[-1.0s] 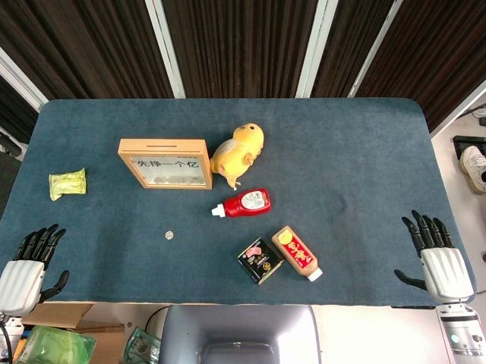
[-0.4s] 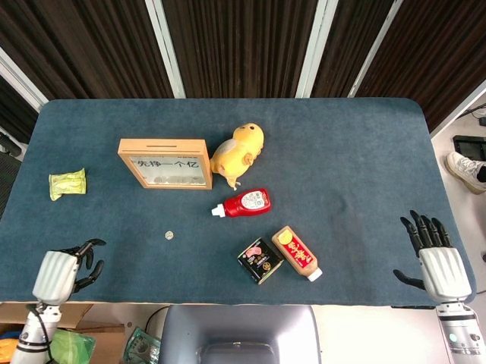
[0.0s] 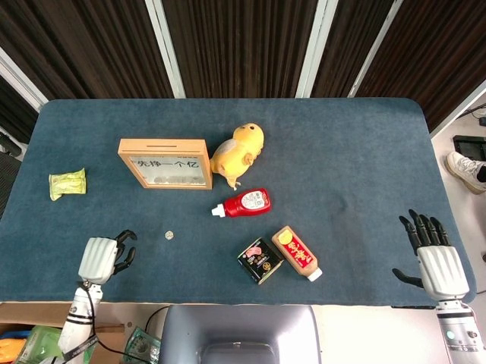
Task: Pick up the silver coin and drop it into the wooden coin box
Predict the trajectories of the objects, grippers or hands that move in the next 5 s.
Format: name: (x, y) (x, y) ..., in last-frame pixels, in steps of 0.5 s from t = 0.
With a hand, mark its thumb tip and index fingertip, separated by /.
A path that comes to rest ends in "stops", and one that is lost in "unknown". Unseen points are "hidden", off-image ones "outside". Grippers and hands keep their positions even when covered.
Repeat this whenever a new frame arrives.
silver coin: (169, 235) (169, 235) (169, 235) (169, 235) (169, 235) (169, 235) (169, 235) (169, 235) hidden (164, 238) (159, 226)
left robot hand: (134, 248)/(136, 239) (156, 245)/(160, 234) (163, 244)/(166, 232) (163, 243)/(166, 231) (165, 242)/(168, 231) (166, 240)/(168, 232) (166, 240)/(169, 232) (166, 239)/(169, 233) (165, 239)/(166, 235) (165, 240)/(165, 236) (160, 228)/(160, 223)

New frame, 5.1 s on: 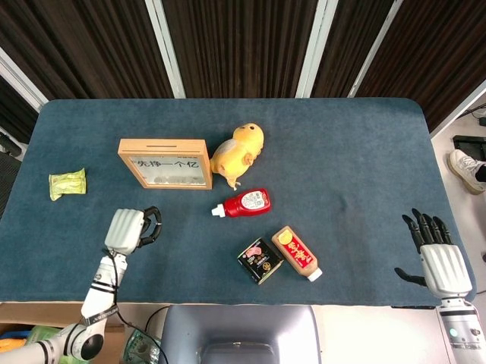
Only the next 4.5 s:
silver coin: (158, 224) (131, 163) (144, 131) (151, 135) (156, 140) (159, 142) (159, 143) (159, 144) hidden hidden
left robot hand: (159, 226)/(159, 221) (133, 165)/(132, 161) (146, 133)/(145, 129) (153, 137)/(152, 133) (159, 142)/(158, 138) (160, 144)/(160, 140) (161, 145)/(160, 141) (161, 146)/(161, 142) (160, 145)/(162, 139) (161, 143)/(164, 129)
right robot hand: (396, 269)/(403, 215) (396, 265)/(404, 212) (402, 263)/(414, 209) (408, 262)/(422, 208) stops

